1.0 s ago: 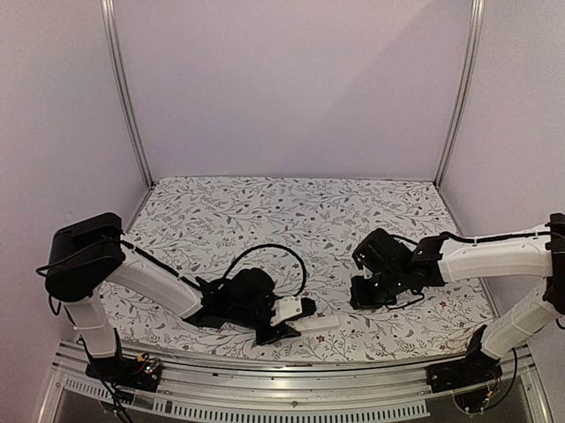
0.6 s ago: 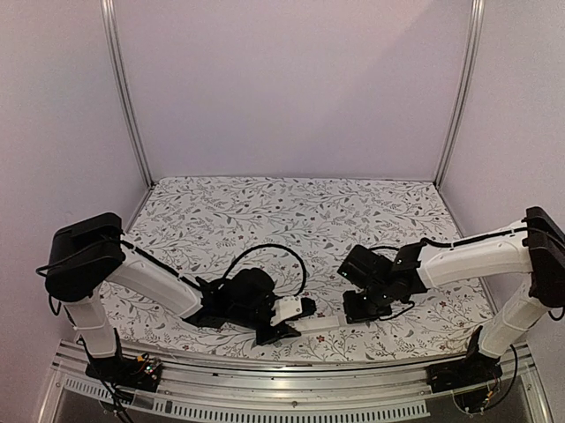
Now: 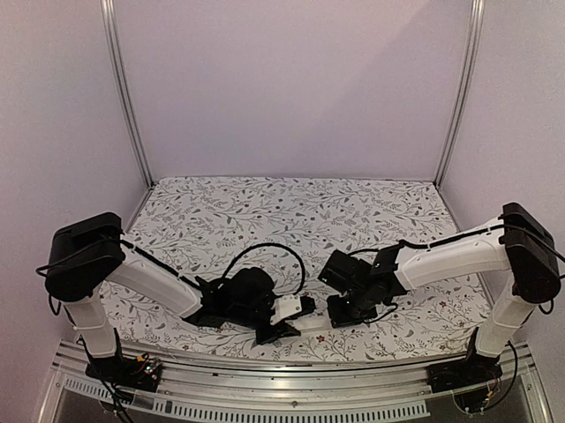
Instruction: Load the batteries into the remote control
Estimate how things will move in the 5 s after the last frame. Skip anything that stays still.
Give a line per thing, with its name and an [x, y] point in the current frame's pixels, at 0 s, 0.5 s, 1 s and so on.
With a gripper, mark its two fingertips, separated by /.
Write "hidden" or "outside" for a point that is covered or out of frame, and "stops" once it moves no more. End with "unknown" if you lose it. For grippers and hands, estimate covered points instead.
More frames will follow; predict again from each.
robot's left gripper: [297, 323]/[298, 333] [297, 323]/[298, 333] [296, 323]/[298, 333] [296, 323]/[298, 333] [295, 322]/[296, 332] [294, 322]/[296, 332] [293, 323]/[294, 333] [286, 313]/[291, 342] [244, 261]/[263, 290] [207, 246]/[232, 265] [206, 246]/[231, 264]
robot's right gripper: [338, 321]/[338, 321] [345, 318]/[345, 318] [340, 319]/[340, 319] [346, 315]/[346, 315] [339, 313]/[339, 313] [352, 313]/[352, 313] [333, 320]/[333, 320] [341, 290]/[355, 288] [300, 313]/[310, 280] [280, 348]/[277, 316] [275, 335]/[275, 324]

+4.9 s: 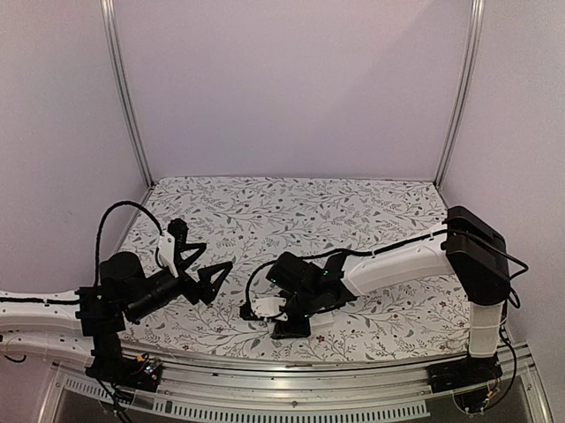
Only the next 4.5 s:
white remote control: [301, 323] [300, 324] [294, 253] [278, 224] [278, 231] [277, 233] [262, 271] [249, 308] [255, 308] [255, 308]
robot's left gripper: [206, 246]/[231, 264] [205, 245]/[230, 262] [217, 247]/[235, 272] [270, 219]/[279, 260] [288, 228]/[291, 242] [289, 231]/[293, 240] [261, 272]/[270, 277] [245, 307]/[253, 313] [249, 309]/[263, 318] [240, 253]/[264, 264]
robot's right gripper: [275, 337]/[275, 323] [275, 331]/[275, 322] [262, 248]/[266, 238] [250, 206]/[253, 194] [249, 215]/[251, 202] [264, 226]/[274, 180] [305, 183]/[336, 158] [301, 204]/[334, 181] [302, 206]/[334, 183] [344, 193]/[378, 185]

